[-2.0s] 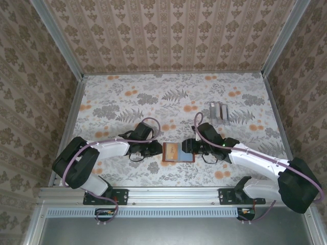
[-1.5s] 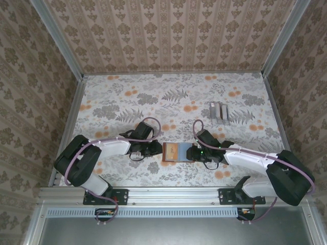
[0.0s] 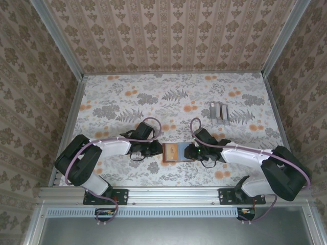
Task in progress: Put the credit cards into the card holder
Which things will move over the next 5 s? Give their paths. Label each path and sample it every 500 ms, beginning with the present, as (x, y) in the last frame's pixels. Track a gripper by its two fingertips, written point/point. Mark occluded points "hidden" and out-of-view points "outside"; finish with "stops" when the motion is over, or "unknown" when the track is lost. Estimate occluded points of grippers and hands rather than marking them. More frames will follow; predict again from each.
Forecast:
robot's right gripper: (186, 154)/(190, 155) (187, 156)/(192, 156) (186, 156)/(190, 156) (180, 154)/(183, 155) (177, 152)/(180, 153) (176, 151)/(179, 152) (179, 152)/(180, 152) (183, 152)/(183, 152) (187, 154)/(188, 154) (182, 153)/(186, 154) (175, 148)/(180, 150)

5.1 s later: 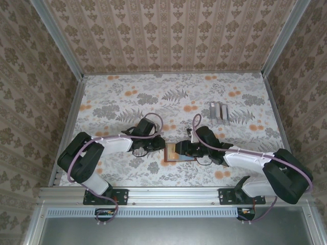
clear plastic card stand: (220, 113) (220, 113) (220, 113) (220, 113) (220, 113) (221, 113) (223, 113) (225, 114) (227, 114) stops
robot's left gripper: (163, 147)/(165, 146) (160, 146)/(162, 146) (152, 143)/(156, 141) (133, 142)/(145, 137) (122, 142)/(139, 137) (125, 142)/(141, 137) (127, 141)/(143, 136) (128, 142)/(143, 138) (128, 140)/(143, 135) (130, 140)/(145, 135) (133, 141)/(148, 136)
robot's right gripper: (174, 149)/(179, 150) (170, 150)/(174, 151) (181, 122)/(188, 124) (214, 103)/(225, 106) (216, 109)/(227, 110) (218, 110)/(228, 110) (223, 108)/(230, 108) (224, 109)/(230, 109) (225, 112)/(234, 111) (228, 111)/(237, 110) (229, 110)/(235, 109)

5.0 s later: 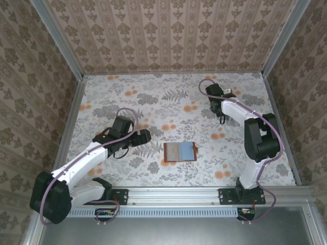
gold credit card: hidden hidden hidden hidden hidden (229, 112) (227, 112) (225, 112) (223, 112) stops
clear plastic card stand: (229, 114) (229, 114) (230, 114) (231, 114) (231, 114) (229, 114) (226, 114) (223, 113) stops
robot's right gripper: (229, 110)/(235, 109) (228, 109)/(232, 109) (229, 111)/(234, 111) (231, 108)/(235, 107) (228, 112)/(237, 113) (222, 112)/(231, 114) (221, 112)/(226, 113) (220, 111)/(224, 113) (216, 109)/(222, 112) (215, 108)/(220, 111) (215, 112)/(222, 114)

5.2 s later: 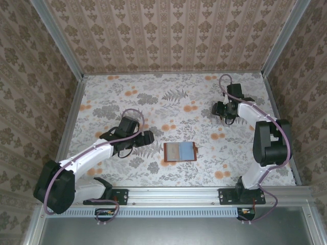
gold credit card: (222, 112) (220, 111) (218, 111) (217, 110) (218, 109) (211, 117) (198, 133) (185, 148) (183, 149) (180, 151) (176, 149)
clear plastic card stand: (221, 113) (218, 113) (216, 113) stops
robot's left gripper: (136, 142)/(151, 138) (136, 141)/(151, 138) (137, 142)/(151, 138) (138, 141)/(153, 137) (140, 140)/(154, 137) (146, 147)/(160, 145) (155, 151)/(167, 150) (159, 152)/(166, 152) (160, 153)/(166, 152) (161, 153)/(166, 152) (163, 152)/(166, 152)
robot's right gripper: (214, 112)/(222, 114) (213, 111)/(218, 113) (214, 111)/(217, 112) (215, 110)/(216, 111) (218, 111)/(219, 111) (210, 123)/(210, 123) (193, 145)/(193, 145) (190, 148)/(191, 148) (190, 150)/(190, 150) (185, 151)/(186, 151) (182, 149)/(183, 149)

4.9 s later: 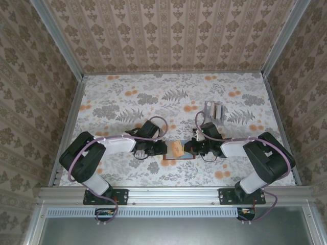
brown leather card holder: (179, 150) (180, 150) (178, 151) (179, 151) (180, 151) (179, 150) (173, 146) (170, 144) stops
gold credit card: (177, 149) (172, 149) (170, 150) (171, 150) (173, 150) (174, 150) hidden hidden hidden hidden hidden
robot's left gripper: (163, 153)/(166, 152) (163, 152)/(166, 152) (161, 152)/(165, 152) (155, 154)/(163, 153) (158, 154)/(163, 153) (164, 153)/(164, 153) (166, 143)/(166, 143) (173, 146)/(173, 146) stops
robot's right gripper: (183, 150)/(183, 150) (177, 151)/(177, 151) (174, 151)/(178, 152) (182, 147)/(190, 146) (190, 149)/(195, 148) (191, 150)/(192, 149) (176, 146)/(177, 146) (184, 144)/(186, 144) (184, 144)/(188, 145) (180, 140)/(185, 142) (180, 142)/(180, 142)

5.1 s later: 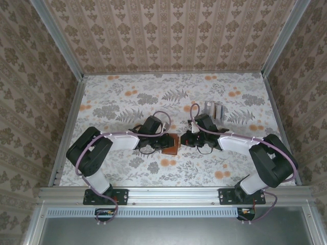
robot's left gripper: (172, 145)/(174, 145) (166, 145)/(167, 145) (170, 145)/(170, 145) (170, 145)/(170, 145) (170, 145)/(170, 145) (170, 145)/(170, 145) (169, 145)/(169, 145) (144, 125)/(158, 126) (111, 123)/(130, 127) (94, 127)/(112, 124) (98, 121)/(115, 120)
robot's right gripper: (180, 142)/(180, 142) (179, 142)/(179, 142) (176, 142)/(176, 142) (175, 142)/(175, 142) (174, 141)/(174, 141) (175, 142)/(175, 142) (174, 141)/(175, 141) (181, 115)/(197, 114) (204, 121)/(223, 115) (218, 120)/(237, 119) (222, 115)/(240, 116)

